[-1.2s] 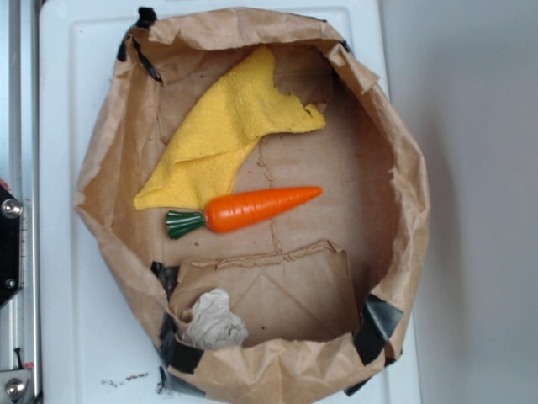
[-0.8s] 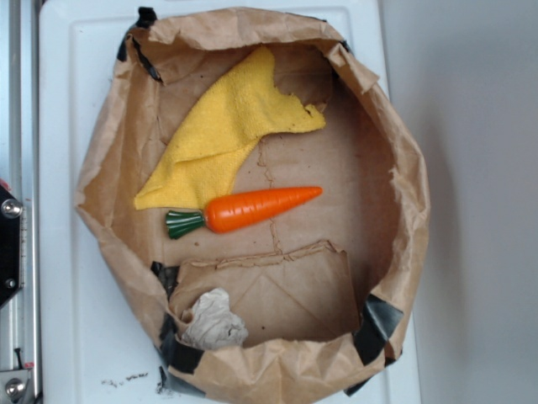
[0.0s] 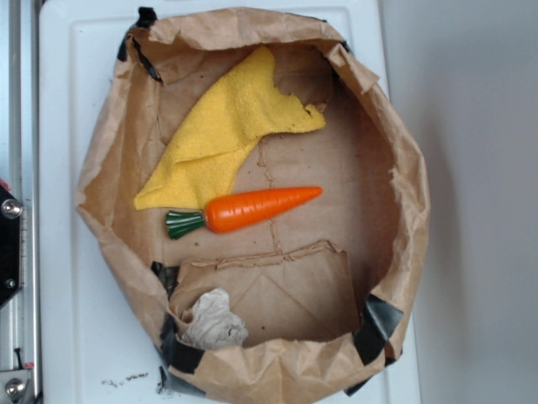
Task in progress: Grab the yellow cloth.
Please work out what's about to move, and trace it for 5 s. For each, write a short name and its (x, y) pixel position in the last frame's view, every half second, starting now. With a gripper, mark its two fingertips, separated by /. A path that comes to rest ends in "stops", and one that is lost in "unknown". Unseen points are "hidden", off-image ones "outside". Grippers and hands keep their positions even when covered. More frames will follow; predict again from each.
orange toy carrot: (240, 210) (240, 210) (240, 210) (240, 210) (240, 210) (240, 210) (241, 210) (220, 219) (204, 225) (215, 219) (213, 214)
black robot gripper: outside (179, 295)/(220, 150) (189, 289)/(225, 149) (219, 274)/(245, 151) (259, 258)/(279, 150) (286, 238)/(304, 137) (282, 204)/(293, 115) (288, 198)/(297, 120) (272, 200)/(282, 125) (245, 200)/(255, 125) (258, 190)/(266, 118)

